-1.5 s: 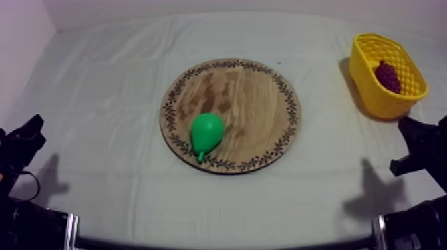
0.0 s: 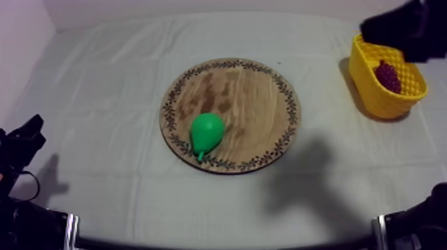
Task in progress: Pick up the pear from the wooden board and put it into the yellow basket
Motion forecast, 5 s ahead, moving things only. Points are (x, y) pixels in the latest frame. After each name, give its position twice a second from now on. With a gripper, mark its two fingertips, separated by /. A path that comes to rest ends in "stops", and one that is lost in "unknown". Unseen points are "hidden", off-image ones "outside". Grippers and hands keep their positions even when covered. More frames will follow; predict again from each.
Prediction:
green toy pear: (207, 134) (207, 134) (207, 134) (207, 134) (207, 134) (207, 134) (207, 134) (207, 134) (215, 118) (237, 78) (270, 43)
robot's right gripper: (350, 47)/(350, 47) (257, 57)/(258, 56) (218, 91)/(219, 90) (218, 108)/(218, 108) (195, 111)/(241, 96) (192, 131)/(242, 112) (193, 143)/(238, 125) (187, 139)/(231, 123) (193, 143)/(227, 131) (198, 124)/(230, 114) (255, 40)/(286, 31)

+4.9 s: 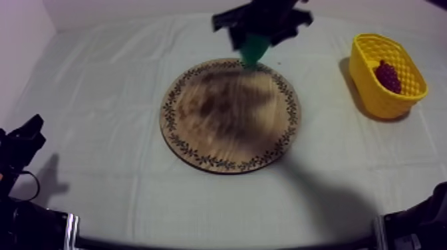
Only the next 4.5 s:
green toy pear: (254, 46) (334, 31) (397, 26) (397, 56) (381, 82) (380, 84) stops
robot's right gripper: (239, 57)/(270, 47) (329, 5)/outside (378, 33)/(405, 31) (379, 65)/(404, 64) (365, 71)/(400, 69) (376, 58)/(413, 58) (389, 88)/(424, 87) (387, 121)/(409, 117) (400, 118)/(402, 118) (399, 120)/(400, 120)

